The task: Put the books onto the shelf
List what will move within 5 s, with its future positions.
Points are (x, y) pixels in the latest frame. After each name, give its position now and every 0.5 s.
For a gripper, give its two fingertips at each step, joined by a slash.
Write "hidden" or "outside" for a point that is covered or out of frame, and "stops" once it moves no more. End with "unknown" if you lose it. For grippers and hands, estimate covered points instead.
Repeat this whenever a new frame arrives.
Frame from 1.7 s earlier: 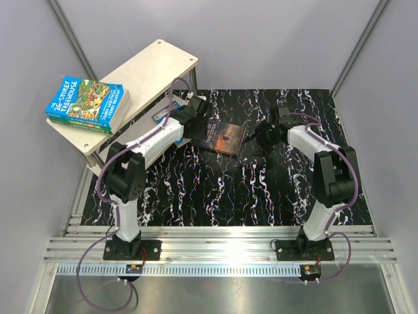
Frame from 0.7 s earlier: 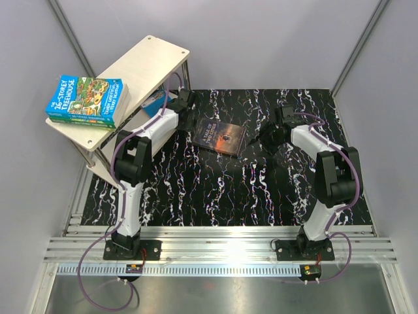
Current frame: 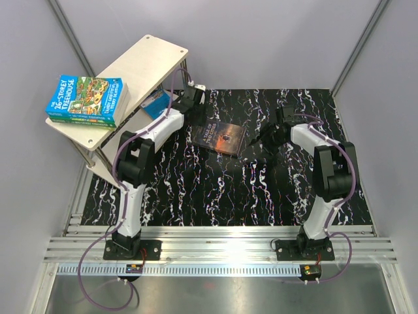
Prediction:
dark A Tale of Two Cities book: (219, 137) (219, 137) (220, 137) (222, 136) (222, 136) (222, 136) (223, 138) (227, 148) (228, 149) (225, 161) (226, 160)
robot's left gripper: (192, 120)/(203, 122) (197, 127)/(207, 128) (202, 128)/(211, 129) (205, 128)/(214, 128) (205, 128)/(215, 128) (206, 128)/(215, 128) (207, 128)/(216, 128) (210, 139)/(221, 140) (208, 146)/(226, 142) (208, 151)/(225, 142) (213, 174)/(230, 163)
robot's right gripper: (249, 145)/(258, 156) (242, 138)/(250, 149) (240, 132)/(245, 143) (242, 132)/(247, 142) (242, 130)/(247, 139) (241, 137)/(245, 143) (241, 139)/(245, 143) (246, 150)/(250, 154) (250, 144)/(253, 146) (248, 154)/(250, 156) (249, 157)/(250, 159)

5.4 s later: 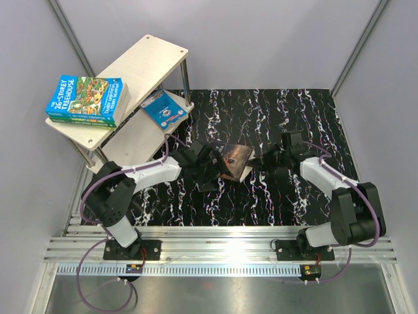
dark A Tale of Two Cities book: (229, 160) (229, 163) (229, 165) (228, 167) (228, 166) (228, 166) (226, 167) (228, 171) (229, 173) (229, 171) (232, 168)
robot's left gripper: (216, 187)/(232, 175) (211, 185)/(227, 171) (210, 184)/(226, 172) (212, 180)/(227, 167) (214, 175)/(229, 162) (213, 174)/(228, 161) (210, 172)/(224, 159) (210, 171)/(222, 159) (214, 162)/(217, 160) (215, 159)/(218, 157) (220, 154)/(222, 152)
robot's right gripper: (247, 162)/(248, 164) (247, 166)/(247, 166) (239, 139)/(251, 151) (238, 157)/(249, 167) (235, 159)/(242, 167) (236, 168)/(238, 169) (233, 168)/(234, 170) (235, 172)/(236, 175) (235, 173)/(236, 176) (247, 174)/(259, 187) (235, 185)/(244, 202)

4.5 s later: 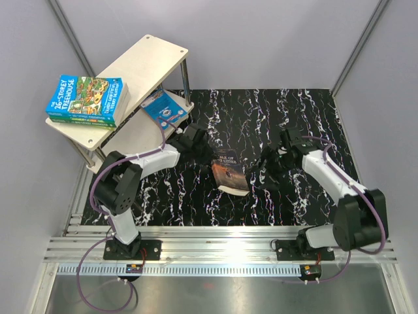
dark A Tale of Two Cities book: (229, 171) (232, 168) (236, 165) (239, 162) (239, 160) (235, 157) (231, 154) (228, 150) (230, 146) (232, 142) (228, 142)
robot's left gripper: (215, 159)/(218, 157) (220, 154)/(222, 152) (227, 149)/(229, 147) (229, 145)/(231, 143) (230, 144)/(233, 142) (228, 142)/(231, 140) (223, 140)/(226, 138) (219, 137)/(222, 135) (217, 137)/(220, 134) (228, 142)/(230, 140) (224, 149)/(226, 146)
robot's right gripper: (247, 174)/(259, 188) (235, 185)/(244, 202) (244, 173)/(246, 190) (247, 176)/(247, 189) (242, 161)/(241, 174) (236, 165)/(236, 180) (234, 161)/(234, 178) (233, 158)/(232, 174) (236, 160)/(236, 165) (248, 147)/(247, 151) (249, 144)/(248, 149)

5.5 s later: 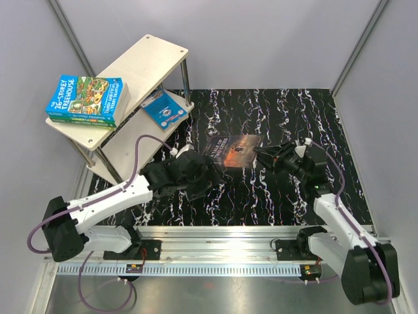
dark A Tale of Two Cities book: (233, 151) (244, 156) (204, 122) (171, 100) (164, 105) (160, 108) stops
robot's left gripper: (206, 192)/(225, 181) (169, 198)/(185, 189) (143, 196)/(159, 194) (146, 185)/(163, 184) (146, 183)/(164, 182) (143, 189)/(161, 186) (131, 192)/(148, 188) (126, 188)/(144, 183) (123, 188)/(141, 183) (122, 191)/(142, 186) (127, 185)/(149, 181)
robot's right gripper: (255, 149)/(254, 153) (265, 156)/(265, 160) (223, 122)/(224, 126) (194, 92)/(194, 96) (186, 103)/(187, 107) (181, 114)/(182, 118) (180, 111)/(181, 115) (181, 114)/(186, 128) (184, 118)/(194, 135) (185, 140)/(204, 148) (259, 166)/(270, 170)

